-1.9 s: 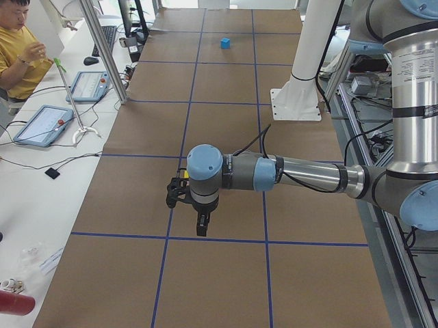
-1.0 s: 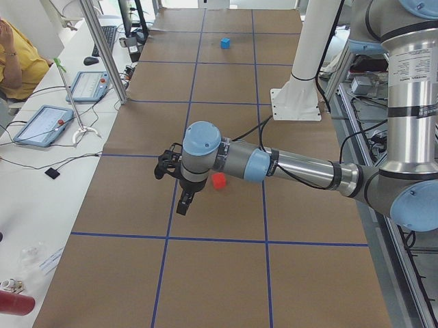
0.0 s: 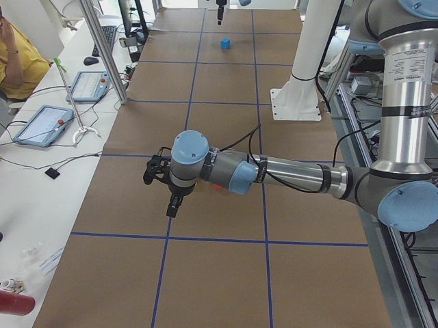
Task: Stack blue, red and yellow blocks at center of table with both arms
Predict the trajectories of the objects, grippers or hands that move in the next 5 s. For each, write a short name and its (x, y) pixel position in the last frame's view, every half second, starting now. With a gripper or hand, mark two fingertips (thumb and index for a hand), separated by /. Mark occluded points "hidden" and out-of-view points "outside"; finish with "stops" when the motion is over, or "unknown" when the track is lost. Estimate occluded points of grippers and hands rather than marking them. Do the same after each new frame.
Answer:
blue block: (225, 43) (225, 43) (225, 43) (225, 43) (225, 44) (220, 47) (210, 61) (205, 83) (206, 88) (208, 94) (209, 99)
hand on the left: (2, 21)/(1, 17) (20, 39)/(21, 37) (37, 56)/(40, 57) (46, 62)/(50, 65) (44, 57)/(48, 63) (36, 56)/(37, 67) (36, 56)/(37, 69) (39, 59)/(41, 70) (40, 59)/(42, 69) stops
hand on the right: outside outside outside outside outside (18, 57)/(18, 65) (19, 58)/(19, 65) (23, 61)/(24, 68) stops
robot's right gripper: (220, 26)/(221, 22) (222, 36)/(228, 31) (222, 42)/(229, 37) (223, 46)/(229, 40) (224, 47)/(227, 43) (221, 51)/(220, 46) (211, 63)/(210, 59) (205, 87)/(205, 83) (207, 103)/(208, 98) (206, 103)/(207, 95) (191, 86)/(193, 78)

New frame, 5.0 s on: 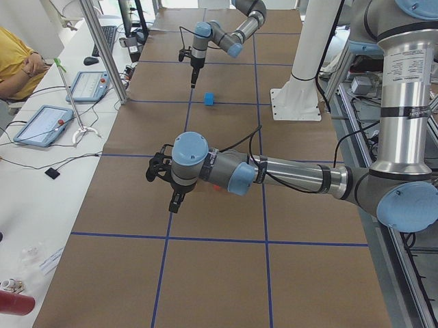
red block: (218, 180) (218, 180) (218, 180) (218, 180) (218, 180) (218, 180) (216, 164) (213, 143) (210, 121) (203, 90) (204, 88)
robot's left gripper: (175, 207)/(185, 184) (175, 187)/(184, 166) (180, 174)/(186, 155) (196, 178)/(199, 161) (210, 185)/(208, 168) (217, 186)/(214, 170) (220, 186)/(217, 172) (219, 170)/(218, 162) (210, 126)/(210, 119) (203, 94)/(204, 88) (204, 91)/(205, 85)
robot's right gripper: (192, 88)/(195, 80) (181, 55)/(182, 47) (187, 24)/(184, 18) (192, 18)/(188, 12) stops

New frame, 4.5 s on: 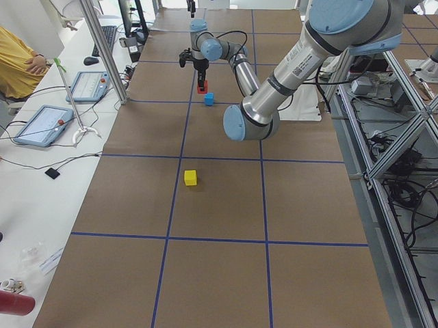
hand on the right: (25, 62)/(27, 69) (22, 62)/(24, 69) (19, 62)/(21, 68) stops
robot's left gripper: (203, 93)/(204, 87) (204, 91)/(205, 85) (206, 94)/(208, 88) (208, 95)/(209, 89) (207, 95)/(210, 87) (197, 99)/(200, 89) (178, 135)/(186, 122) (179, 167)/(187, 151) (182, 181)/(187, 165) (190, 182)/(192, 167) (192, 182)/(194, 169)

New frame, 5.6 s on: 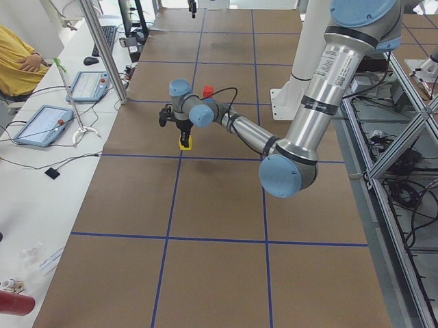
yellow block: (185, 143) (196, 106) (203, 82) (205, 83) stops
robot's left gripper: (187, 148)/(189, 140) (197, 102)/(198, 95) (206, 82)/(207, 77) (207, 86)/(209, 80) (207, 88)/(209, 83) (208, 89)/(209, 83) (208, 88)/(209, 82) (208, 89)/(209, 82) (205, 87)/(207, 78) (188, 108)/(194, 96) (171, 169)/(182, 152)
robot's right gripper: (194, 19)/(192, 13) (195, 19)/(192, 13) (195, 19)/(192, 13) (195, 19)/(192, 13) (195, 19)/(192, 13) (195, 19)/(192, 13) (195, 19)/(192, 13) (195, 19)/(192, 13) (195, 19)/(192, 13) (196, 19)/(193, 13) (200, 11)/(198, 5)

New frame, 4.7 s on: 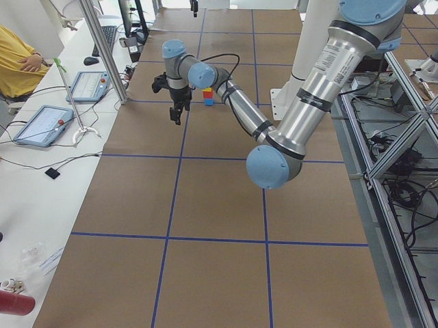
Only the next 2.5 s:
robot's left gripper: (179, 125)/(187, 112) (176, 198)/(188, 179) (191, 231)/(201, 208) (198, 231)/(206, 207) (198, 226)/(206, 202) (197, 225)/(205, 201)
robot's right gripper: (196, 18)/(193, 12) (205, 9)/(202, 3) (210, 8)/(207, 3) stops

